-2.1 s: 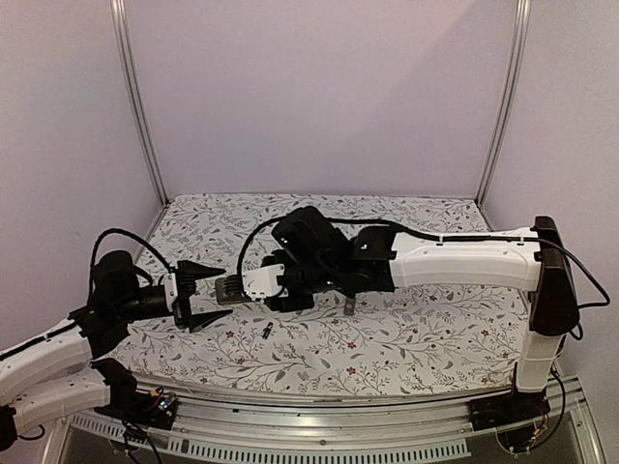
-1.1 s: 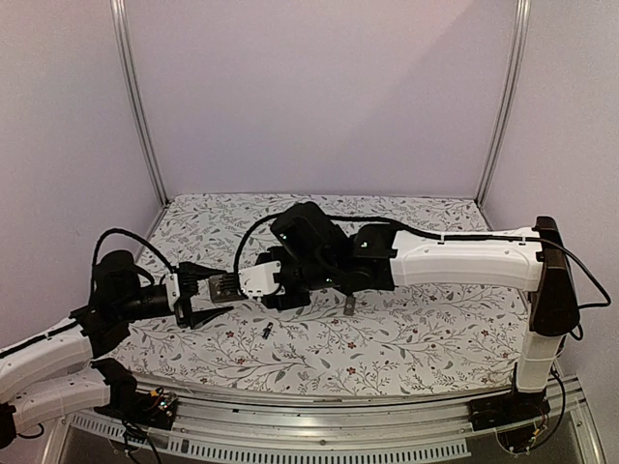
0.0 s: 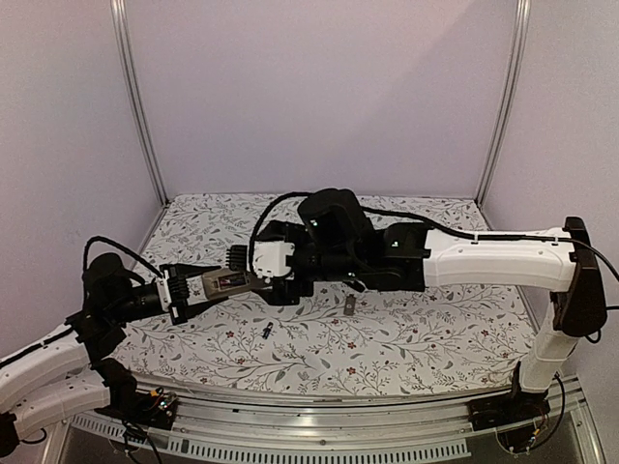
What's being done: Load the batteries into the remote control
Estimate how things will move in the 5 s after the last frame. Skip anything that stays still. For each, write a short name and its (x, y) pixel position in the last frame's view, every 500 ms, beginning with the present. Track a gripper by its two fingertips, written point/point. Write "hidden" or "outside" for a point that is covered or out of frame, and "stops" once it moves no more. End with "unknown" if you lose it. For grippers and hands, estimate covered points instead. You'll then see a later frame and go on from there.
grey remote control: (237, 280) (238, 277) (238, 276) (238, 277) (239, 278) (238, 281) (238, 283) (241, 285) (248, 286) (254, 285) (253, 283)
black battery: (231, 282) (233, 279) (233, 277) hidden hidden hidden hidden hidden hidden (250, 288) (248, 286)
robot's left gripper: (220, 271)/(227, 296) (225, 266)/(233, 291) (227, 265)/(235, 290) (228, 266)/(236, 290) (229, 269)/(237, 293) (229, 270)/(236, 294) (230, 273)/(237, 297) (231, 273)/(238, 297) (235, 276)/(242, 300) stops
robot's right gripper: (252, 292)/(254, 243) (230, 260)/(232, 240) (243, 291)/(243, 268) (241, 296)/(240, 274) (242, 287)/(242, 280) (245, 296)/(243, 276) (243, 295)/(241, 281) (246, 299)/(244, 280) (258, 288)/(260, 271) (256, 279)/(258, 264) (252, 293)/(253, 281)

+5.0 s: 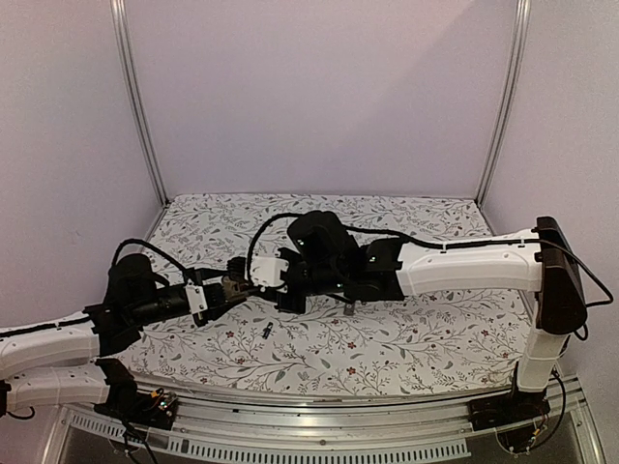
grey remote control: (252, 283) (252, 282) (255, 285) (256, 284) (257, 287) (263, 291) (275, 295) (283, 302) (288, 305) (285, 286) (287, 280)
black battery: (248, 286) (248, 285) (250, 288) hidden hidden (261, 294) (272, 297) hidden hidden hidden hidden
robot's left gripper: (239, 274)/(245, 298) (238, 272)/(243, 295) (242, 277)/(247, 300) (243, 276)/(248, 300) (243, 278)/(247, 301) (249, 281)/(252, 304) (268, 284)/(265, 304) (283, 298)/(274, 310) (286, 304)/(275, 312) (279, 285)/(269, 294) (285, 287)/(274, 296)
robot's right gripper: (252, 293)/(253, 280) (253, 287)/(254, 278) (257, 290)/(258, 283) (257, 289)/(258, 283) (259, 290)/(259, 290) (277, 284)/(280, 271) (325, 291)/(331, 280) (348, 290)/(355, 280) (347, 290)/(354, 279) (342, 293)/(353, 272) (340, 296)/(350, 275)

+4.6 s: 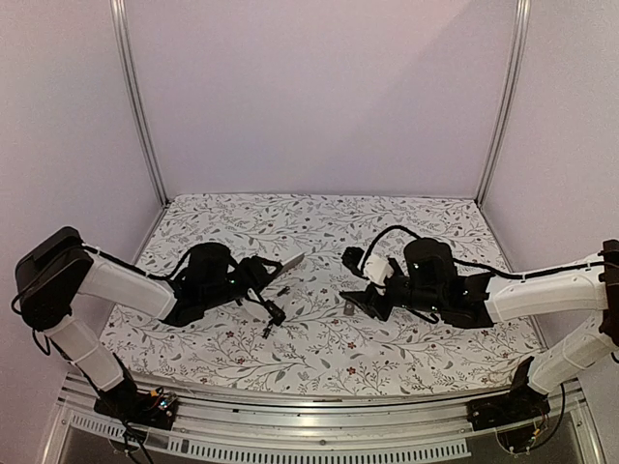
grey remote control: (282, 268) (289, 284) (226, 233) (216, 232) (221, 245) (227, 258) (251, 282) (265, 292) (269, 288) (268, 284) (267, 282)
black battery: (283, 291) hidden (288, 284) (292, 285) (297, 287) (302, 288) (280, 281) hidden hidden hidden hidden
robot's left gripper: (279, 268)/(270, 278) (286, 281)/(275, 291) (219, 209)/(227, 228) (192, 247)/(204, 260) (194, 242)/(206, 256) (208, 250)/(215, 269) (239, 277)/(239, 303) (250, 281)/(250, 306) (253, 274)/(255, 300) (253, 269)/(257, 295) (254, 268)/(258, 294)
robot's right gripper: (341, 294)/(352, 273) (340, 295)/(352, 272) (309, 209)/(325, 194) (280, 274)/(291, 260) (289, 289)/(293, 283) (303, 292)/(304, 290) (303, 244)/(304, 242) (279, 296)/(279, 294) (279, 290)/(280, 288) (271, 284)/(272, 282) (264, 285)/(264, 283)

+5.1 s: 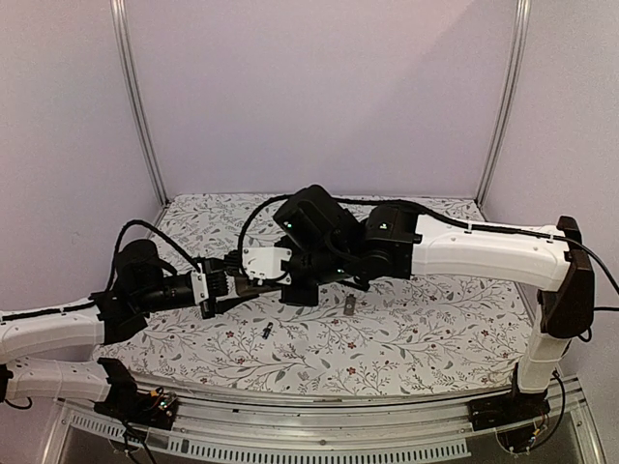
grey remote control: (267, 281) (266, 285) (265, 288) (267, 290) (268, 291) (272, 295) (278, 302) (272, 324) (266, 333) stops
robot's left gripper: (254, 268)/(258, 294) (256, 274)/(259, 301) (256, 276)/(259, 303) (257, 278)/(260, 305) (257, 278)/(261, 305) (256, 280)/(260, 306) (261, 290)/(264, 315) (256, 313)/(257, 337) (248, 321)/(249, 348) stops
robot's right gripper: (264, 285)/(264, 283) (271, 288)/(271, 286) (275, 289)/(275, 287) (273, 293)/(273, 291) (266, 300)/(265, 291) (262, 296)/(262, 293) (268, 297)/(267, 294) (358, 251)/(360, 250) (386, 316)/(388, 315) (382, 324)/(392, 319) (373, 311)/(392, 303)

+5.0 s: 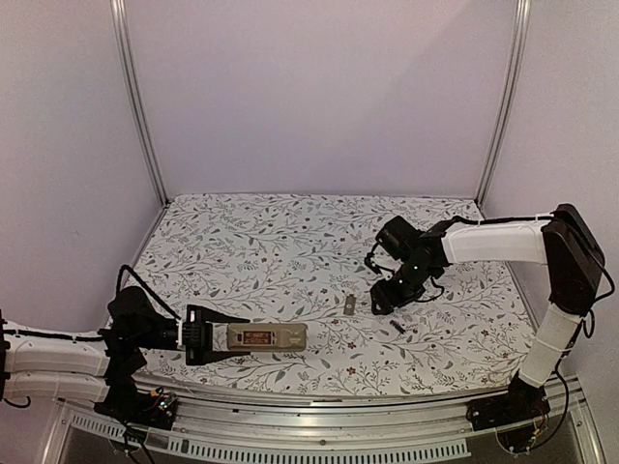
grey remote control: (267, 336) (267, 337) (267, 338) (267, 338) (266, 335) (265, 333) (263, 331) (264, 326) stops
black battery: (397, 327) (398, 328) (399, 329) (397, 321) (285, 270) (261, 292) (241, 316) (244, 319) (250, 321) stops
robot's left gripper: (249, 324)/(249, 351) (249, 325)/(249, 352) (249, 326)/(249, 353) (249, 326)/(249, 353) (248, 322)/(248, 349) (245, 317)/(247, 345) (245, 317)/(246, 343) (246, 313)/(248, 338) stops
robot's right gripper: (374, 313)/(391, 304) (393, 325)/(407, 318) (395, 328)/(401, 324) (396, 325)/(397, 324) (286, 271)/(287, 269) (237, 310)/(236, 308) (241, 318)/(241, 315) (240, 320)/(240, 317) (247, 321)/(247, 319) (253, 315)/(253, 313) (256, 315)/(256, 313)

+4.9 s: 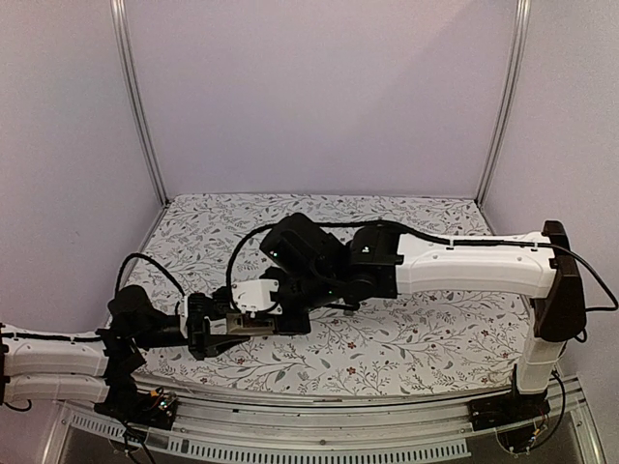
black battery: (251, 320) (252, 320) (252, 319) (254, 322) (254, 323) (255, 324) (255, 324) (256, 324) (257, 328) (258, 336) (258, 337)
robot's right gripper: (256, 315)/(256, 313) (257, 316)/(256, 307) (257, 316)/(256, 303) (257, 320)/(255, 302) (254, 320)/(252, 303) (252, 326)/(250, 316) (254, 321)/(253, 314) (258, 315)/(258, 304) (259, 319)/(259, 304) (251, 332)/(249, 317) (255, 333)/(253, 320)

